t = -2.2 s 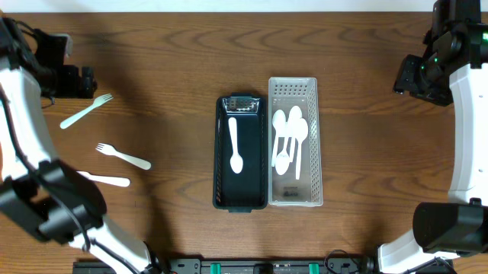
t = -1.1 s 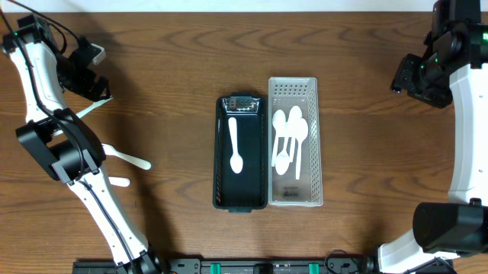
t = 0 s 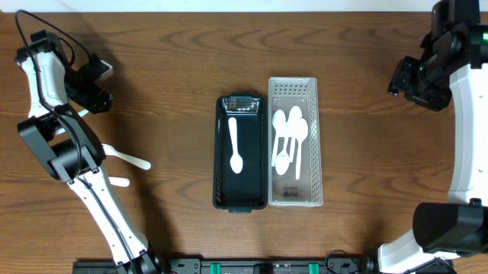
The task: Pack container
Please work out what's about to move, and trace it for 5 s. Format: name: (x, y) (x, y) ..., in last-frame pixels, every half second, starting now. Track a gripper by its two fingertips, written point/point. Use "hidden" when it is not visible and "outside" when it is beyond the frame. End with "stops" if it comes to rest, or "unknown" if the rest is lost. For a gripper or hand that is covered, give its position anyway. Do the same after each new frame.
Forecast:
mint green plastic fork: (87, 110) (87, 110) (87, 111) (88, 113) (90, 115) (101, 118) (150, 124) (199, 130) (228, 145) (237, 152) (234, 154)
robot's left gripper: (87, 93)/(107, 108) (98, 91)/(112, 103) (97, 91)/(111, 103) (97, 95)/(107, 103) (99, 97)/(104, 101) (105, 99)/(110, 102) (137, 57)/(144, 59) (233, 86)/(240, 87) (230, 124)/(237, 124) (238, 135)/(245, 136) (234, 127)/(256, 130)
robot's right gripper: (392, 90)/(416, 100) (390, 92)/(415, 103) (390, 93)/(415, 103) (391, 95)/(414, 105) (391, 95)/(414, 105) (391, 91)/(414, 101) (394, 82)/(418, 92) (398, 78)/(424, 85) stops

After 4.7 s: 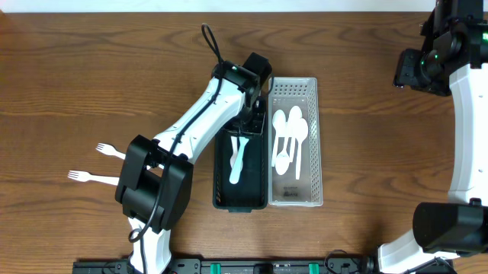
mint green plastic fork: (240, 155) (230, 154) stops
robot's left gripper: (244, 134)/(251, 136) (228, 123)/(249, 128) (129, 69)/(179, 70) (39, 167)/(64, 128) (72, 192)/(85, 157) (85, 194)/(97, 161) (85, 183)/(95, 151) (93, 185)/(102, 156) (96, 179)/(102, 160) (97, 172)/(99, 166) (101, 171)/(102, 169)

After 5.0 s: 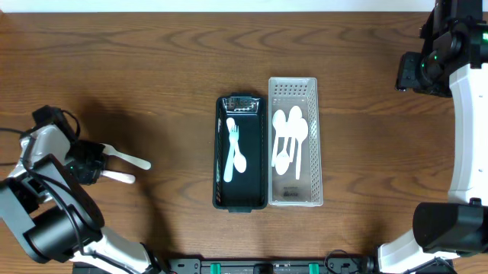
white plastic fork: (104, 173) (154, 106) (238, 129) (238, 139) (239, 146) stops
robot's left gripper: (101, 171)/(102, 169) (150, 84)/(152, 83) (239, 117)/(241, 117) (234, 133)/(244, 133) (202, 94)/(227, 95) (77, 132)/(101, 104) (95, 158)/(111, 128) (103, 159)/(117, 131) (104, 153)/(117, 125) (108, 148)/(117, 130) (110, 144)/(115, 133)

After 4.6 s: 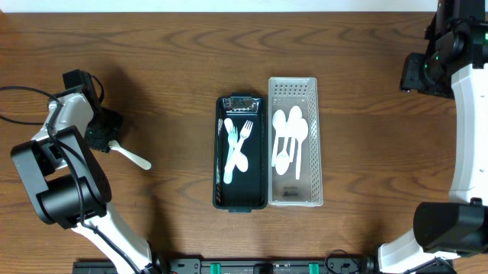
white plastic fork: (127, 153) (130, 151) (133, 150) (133, 151) (133, 150) (135, 147) (135, 146) (138, 139) (169, 135) (233, 155) (255, 164)
robot's left gripper: (108, 147)/(116, 130) (111, 143)/(115, 135) (111, 142)/(114, 135) (112, 150)/(119, 140) (120, 150)/(129, 136) (123, 144)/(129, 135) (123, 139)/(127, 134) (119, 136)/(124, 131) (176, 113)/(183, 111) (233, 136)/(239, 136) (234, 137)/(246, 139)

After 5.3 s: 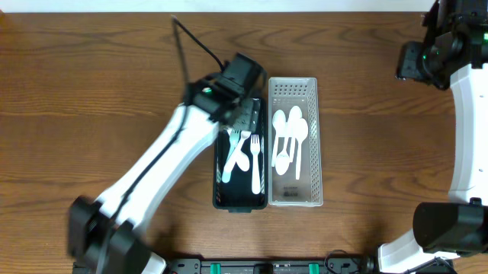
robot's left gripper: (215, 106)/(249, 114) (110, 17)/(154, 6) (119, 21)/(164, 23) (119, 80)/(165, 83) (117, 132)/(163, 134) (119, 139)/(165, 141) (133, 170)/(173, 174) (137, 191)/(175, 195) stops
robot's right gripper: (400, 66)/(427, 70) outside outside (389, 40)/(440, 44) (386, 109)/(435, 114) (368, 161)/(411, 162) (365, 197)/(407, 197) (371, 160)/(419, 160) (356, 153)/(400, 151) stops

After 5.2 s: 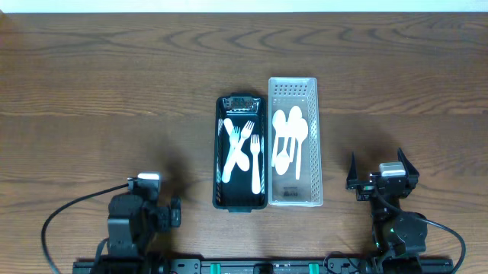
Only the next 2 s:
robot's left gripper: (136, 189)/(175, 193) (129, 148)/(173, 152) (136, 153)/(177, 157) stops

